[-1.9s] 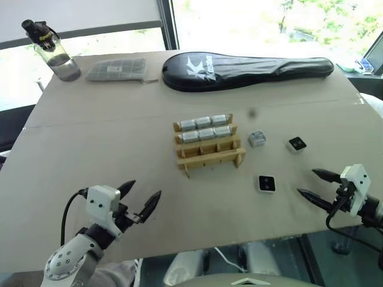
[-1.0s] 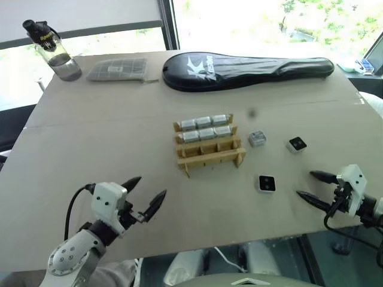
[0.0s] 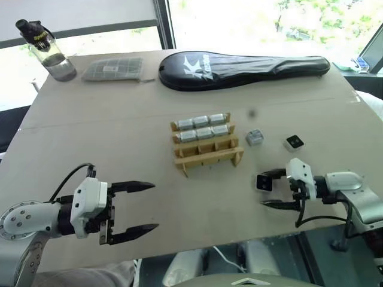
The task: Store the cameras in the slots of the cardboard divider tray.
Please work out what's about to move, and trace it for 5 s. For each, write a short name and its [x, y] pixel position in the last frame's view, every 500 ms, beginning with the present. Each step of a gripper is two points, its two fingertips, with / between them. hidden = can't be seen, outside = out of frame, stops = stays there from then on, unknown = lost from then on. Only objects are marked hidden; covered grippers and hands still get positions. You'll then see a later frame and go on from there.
small silver camera with black face: [264, 184] [239, 167] [214, 149] [194, 156] [192, 161] [193, 162] [191, 161] [190, 157] [189, 152] [188, 147] [188, 147]
small silver camera with black face: [294, 143] [291, 142] [288, 141] [285, 140] [283, 139] [284, 140] [284, 140] [286, 141] [289, 142] [293, 143] [293, 143]
small silver camera: [255, 138] [253, 137] [251, 136] [247, 136] [245, 136] [246, 136] [246, 136] [248, 136] [251, 136] [254, 137] [254, 137]
left gripper: [156, 185]/[159, 225] [172, 164]/[179, 194] [189, 142]/[199, 163] [189, 141]/[198, 161] [186, 144]/[196, 166] [186, 150]/[192, 173] [189, 154]/[192, 165] [188, 151]/[191, 160] [187, 147]/[190, 156] [185, 142]/[188, 153] [186, 143]/[189, 153]
right gripper: [260, 175]/[260, 203] [235, 158]/[237, 180] [211, 141]/[214, 158] [189, 149]/[195, 164] [187, 155]/[192, 168] [187, 155]/[193, 169] [185, 153]/[192, 168] [207, 157]/[211, 176] [243, 165]/[242, 189] [280, 172]/[274, 201] [287, 171]/[280, 201]

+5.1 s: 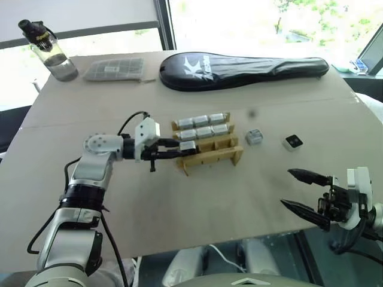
small silver camera with black face: [293, 143] [292, 142] [291, 142] [290, 141] [286, 139] [258, 137] [228, 136] [210, 136] [209, 135] [205, 133] [201, 139]
left gripper: [186, 143]/[189, 153] [184, 145]/[187, 160] [181, 133]/[187, 158] [172, 148]/[173, 179] [171, 145]/[172, 176] [184, 129]/[190, 154] [197, 127]/[202, 142] [206, 127]/[210, 136] [205, 126]/[209, 135] [201, 124]/[205, 134] [198, 131]/[202, 142]
right gripper: [287, 170]/[280, 200] [287, 171]/[279, 202] [308, 148]/[287, 163] [298, 139]/[280, 147] [290, 136]/[279, 144] [259, 128]/[255, 145] [226, 126]/[228, 143] [206, 123]/[211, 143] [221, 123]/[219, 150] [260, 139]/[247, 167] [296, 174]/[286, 200]

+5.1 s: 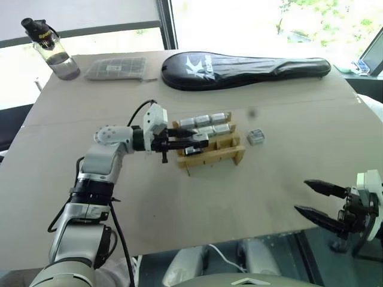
small silver camera with black face: [193, 150] [194, 150] [194, 150] [192, 150] [191, 149] [185, 149] stops
small silver camera with black face: [200, 141] [205, 142] [210, 143] [209, 145] [208, 146] [202, 146] stops
small silver camera: [256, 137] [257, 137] [257, 137] [255, 137] [255, 137] [252, 134] [257, 131] [251, 130] [211, 135] [211, 141] [213, 143]
left gripper: [197, 133]/[201, 143] [202, 135]/[205, 145] [206, 136]/[210, 146] [201, 131]/[207, 148] [195, 123]/[203, 149] [183, 125]/[193, 152] [183, 119]/[195, 145] [187, 115]/[200, 140] [205, 121]/[212, 144] [206, 132]/[209, 142] [207, 133]/[210, 143]
right gripper: [303, 181]/[294, 206] [303, 176]/[296, 204] [303, 176]/[295, 204] [297, 161]/[284, 182] [290, 142]/[271, 155] [279, 128]/[260, 138] [271, 124]/[258, 137] [254, 122]/[247, 137] [209, 126]/[212, 142] [208, 130]/[212, 149] [221, 127]/[221, 155]

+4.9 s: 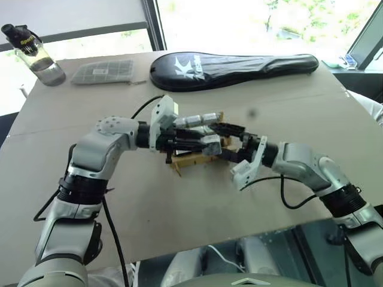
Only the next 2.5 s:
small silver camera with black face: [183, 150] [186, 149] [191, 148] stops
small silver camera with black face: [200, 147] [203, 146] stops
small silver camera: [211, 145] [218, 132] [224, 136] [226, 139] [225, 142] [223, 144]
left gripper: [206, 136]/[209, 145] [212, 123]/[216, 133] [220, 128]/[223, 138] [221, 130]/[224, 141] [220, 134]/[223, 144] [208, 116]/[216, 139]
right gripper: [208, 126]/[214, 154] [272, 135]/[253, 160] [302, 173]/[281, 192] [303, 173]/[284, 195] [305, 172]/[286, 193] [302, 170]/[283, 191]

